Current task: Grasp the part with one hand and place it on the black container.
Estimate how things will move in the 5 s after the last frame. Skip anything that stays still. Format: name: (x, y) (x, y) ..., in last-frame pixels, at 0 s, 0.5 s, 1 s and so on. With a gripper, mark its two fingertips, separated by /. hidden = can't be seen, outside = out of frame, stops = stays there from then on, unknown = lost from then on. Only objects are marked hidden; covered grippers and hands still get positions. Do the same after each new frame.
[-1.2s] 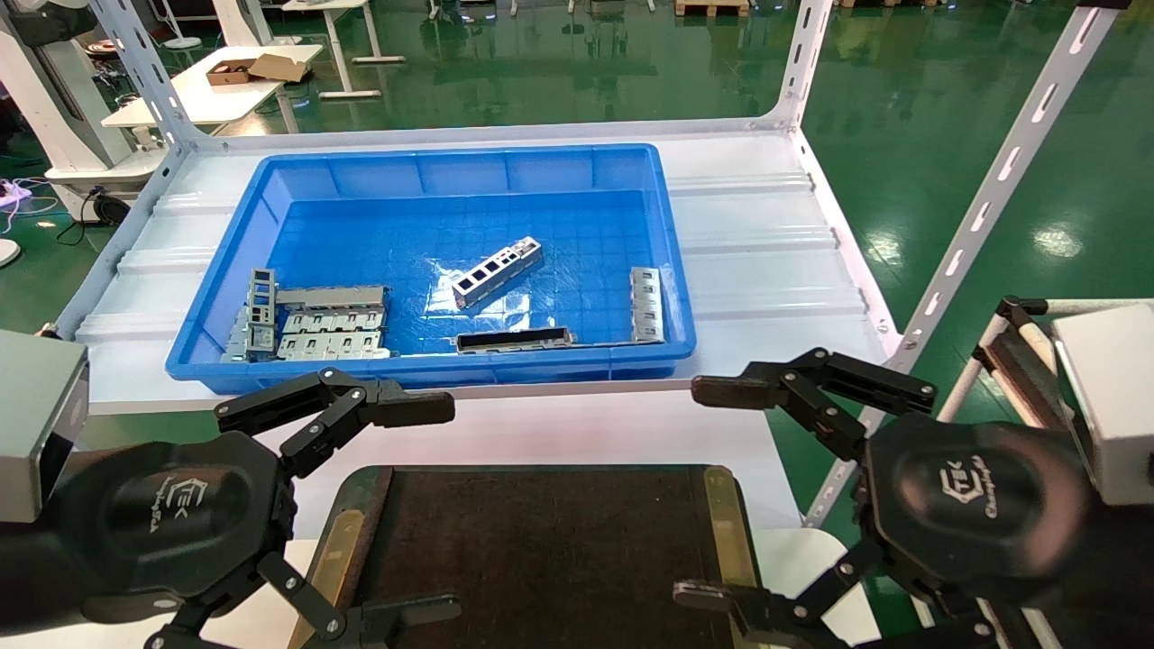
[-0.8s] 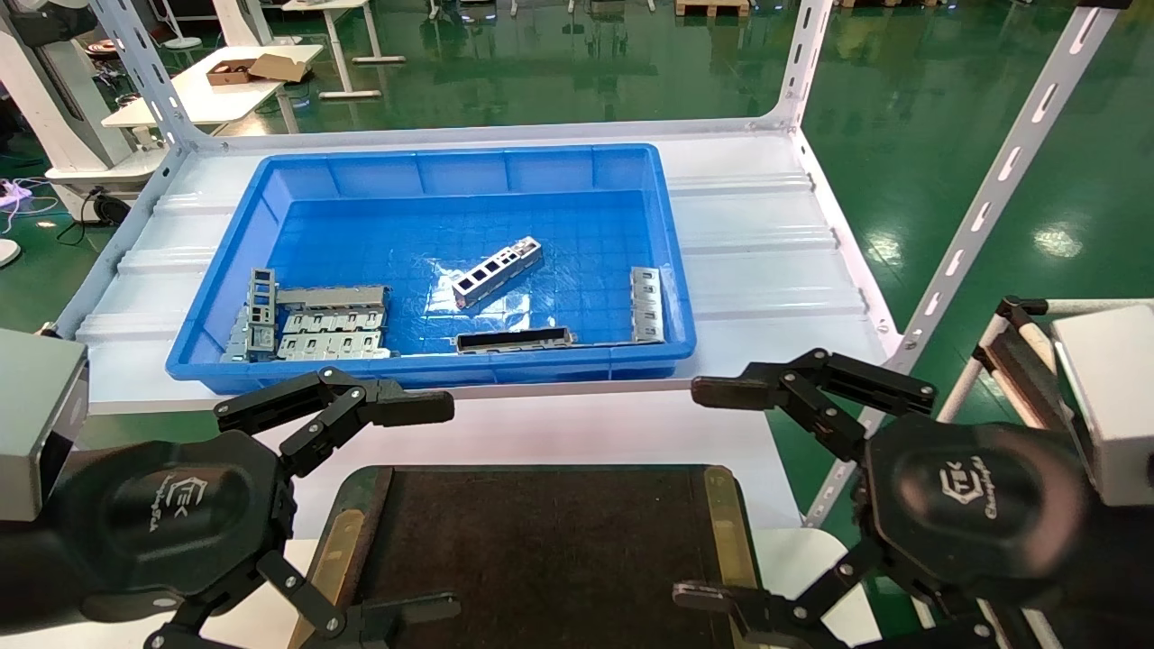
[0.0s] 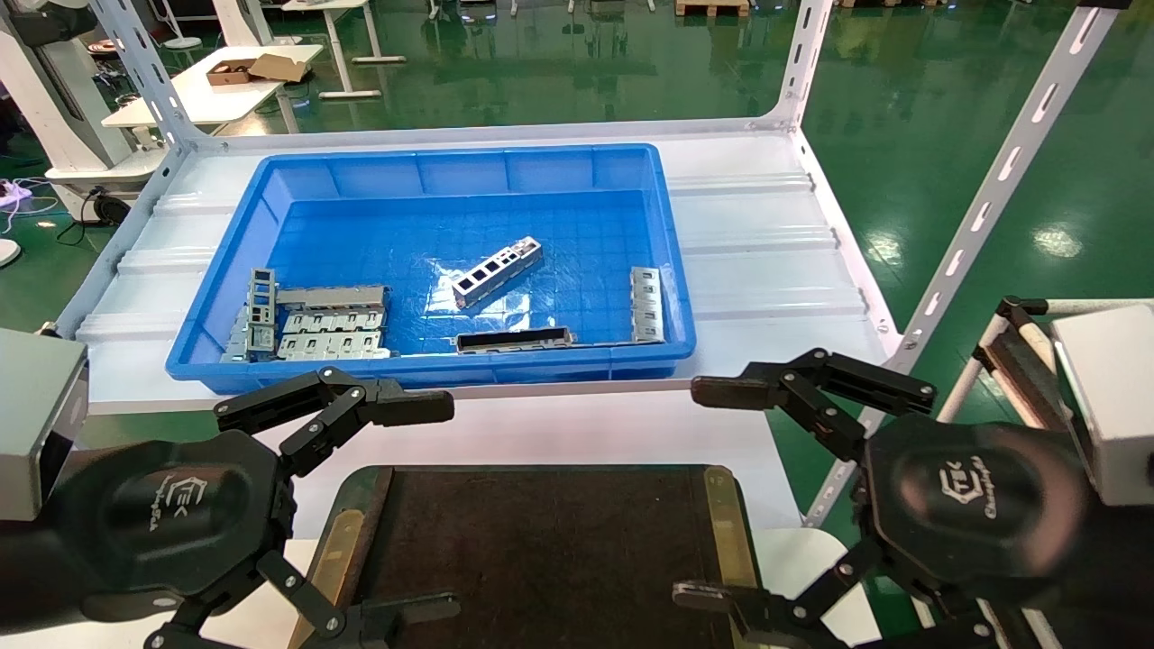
perforated silver metal bracket: (498, 272) (498, 272) (498, 272) (498, 272) (498, 272) (498, 272) (498, 272) (507, 246) (517, 220) (542, 259) (589, 397)
robot's left gripper: (429, 591)/(428, 428) (440, 555)/(434, 406) (497, 395)/(467, 300) (525, 274)/(482, 216) (500, 256)/(449, 219) (503, 272)/(452, 240) (504, 279)/(461, 252) (495, 276)/(471, 262) (501, 245)/(490, 239) (552, 237)/(542, 228) (587, 371)/(581, 357)
robot's right gripper: (692, 596)/(692, 389) (692, 595)/(692, 389) (693, 595)/(692, 389) (692, 595)/(692, 389) (692, 595)/(692, 389) (691, 594)/(691, 390) (678, 573)/(680, 402) (658, 524)/(661, 437) (653, 490)/(653, 466) stops

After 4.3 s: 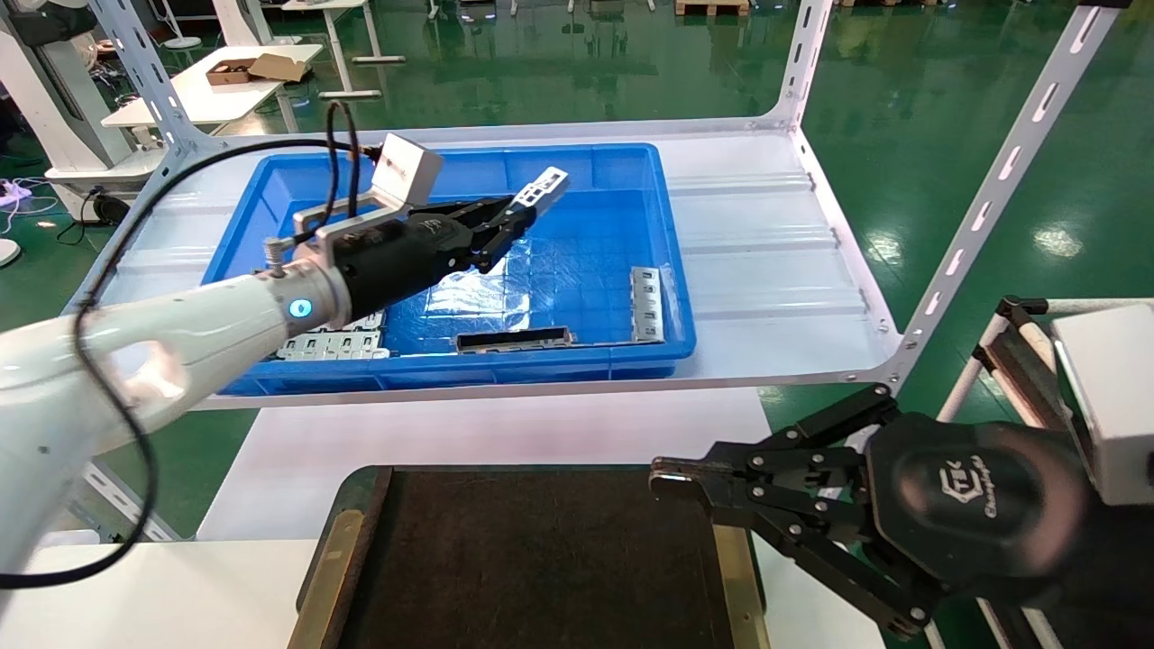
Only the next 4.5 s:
perforated silver metal bracket: (523, 204) (570, 342) (617, 480) (604, 500) (592, 520) (573, 525) (558, 521) (561, 535) stops
robot's left gripper: (525, 224)/(514, 217) (582, 307)/(575, 294) (589, 480)/(584, 464) (590, 584)/(582, 571) (589, 558)/(578, 552) (575, 524)/(564, 523) (560, 527)/(549, 528) (559, 543)/(548, 544) (563, 535)/(546, 538) (571, 522)/(535, 524)
robot's right gripper: (652, 483)/(653, 472) (652, 483)/(653, 473) (652, 483)/(653, 473) (652, 483)/(653, 473) (652, 483)/(653, 473) (652, 483)/(653, 473) (652, 483)/(653, 473) (652, 483)/(653, 473) (653, 492)/(653, 464) (659, 528)/(662, 434)

